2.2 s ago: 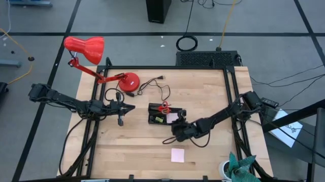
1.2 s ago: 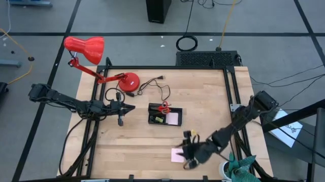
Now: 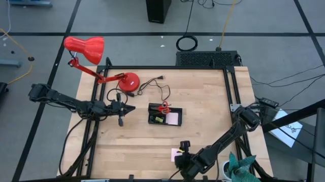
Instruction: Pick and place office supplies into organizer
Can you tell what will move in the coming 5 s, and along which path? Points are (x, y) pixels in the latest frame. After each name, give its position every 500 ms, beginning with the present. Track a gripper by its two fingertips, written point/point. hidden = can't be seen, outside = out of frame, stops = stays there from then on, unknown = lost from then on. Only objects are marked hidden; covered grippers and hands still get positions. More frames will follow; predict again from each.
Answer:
pink sticky note pad: (178, 155) (178, 155) (177, 155) (177, 153) (177, 150) (178, 149) (178, 148) hidden (177, 147) (178, 149) (177, 152)
robot's right gripper: (178, 162)/(178, 153) (180, 161)/(179, 152) (179, 165)/(178, 156) (181, 160)/(180, 152) (181, 154)/(181, 153) (175, 156)/(175, 156) (177, 153)/(177, 152) (181, 154)/(178, 144) (178, 150)/(175, 139) (182, 150)/(180, 140) (182, 154)/(181, 144)

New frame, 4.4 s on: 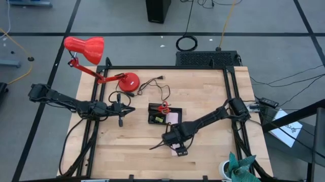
pink sticky note pad: (178, 149) (177, 152) (176, 155) (176, 156) (176, 156) (176, 156) (175, 157) (174, 157) (176, 148) (179, 143) (181, 138)
robot's right gripper: (181, 150)/(179, 140) (182, 153)/(181, 143) (181, 158)/(179, 147) (179, 161)/(176, 148) (177, 165)/(173, 151) (175, 164)/(173, 150) (178, 160)/(175, 146) (183, 153)/(183, 140) (183, 144)/(184, 131) (178, 146)/(179, 132) (184, 145)/(185, 132)

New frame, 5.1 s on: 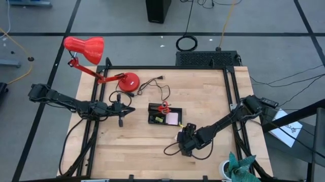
pink sticky note pad: (182, 136) (182, 136) (180, 131) (176, 122) (173, 119) (172, 119) (173, 118) (173, 117) (175, 117) hidden hidden
robot's right gripper: (186, 144)/(188, 132) (188, 141)/(189, 135) (183, 139)/(183, 137) (174, 124)/(174, 122) (175, 119)/(175, 117) (173, 123)/(174, 115) (173, 125)/(173, 116) (172, 119)/(172, 119) (173, 120)/(173, 120) (163, 124)/(163, 124) (166, 130)/(166, 130)

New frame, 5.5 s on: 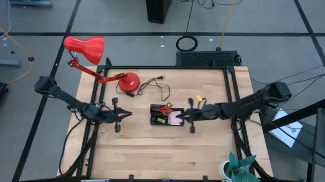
robot's left gripper: (133, 114)/(133, 115) (133, 111)/(133, 112) (132, 109)/(132, 110) (128, 108)/(128, 109) (127, 108)/(127, 110) (127, 109)/(127, 110) (126, 109)/(126, 110) (127, 107)/(127, 109) stops
robot's right gripper: (175, 117)/(175, 117) (189, 109)/(189, 109) (194, 105)/(194, 105) (199, 106)/(199, 106) (202, 105)/(202, 105) (204, 106)/(204, 106) (206, 109)/(206, 109) (206, 112)/(206, 112) stops

